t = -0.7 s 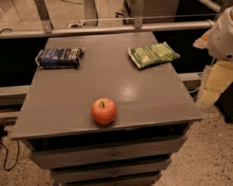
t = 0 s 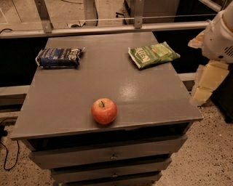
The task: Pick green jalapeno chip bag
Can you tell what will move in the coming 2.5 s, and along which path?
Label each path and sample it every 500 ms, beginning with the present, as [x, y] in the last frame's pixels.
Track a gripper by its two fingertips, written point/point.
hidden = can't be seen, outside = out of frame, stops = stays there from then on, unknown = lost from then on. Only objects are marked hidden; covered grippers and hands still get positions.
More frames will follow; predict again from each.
robot gripper: [195, 103]/[189, 45] [179, 90]/[180, 42] [164, 77]/[170, 40] [155, 71]/[164, 40] [150, 66]/[159, 43] [149, 62]/[155, 47]

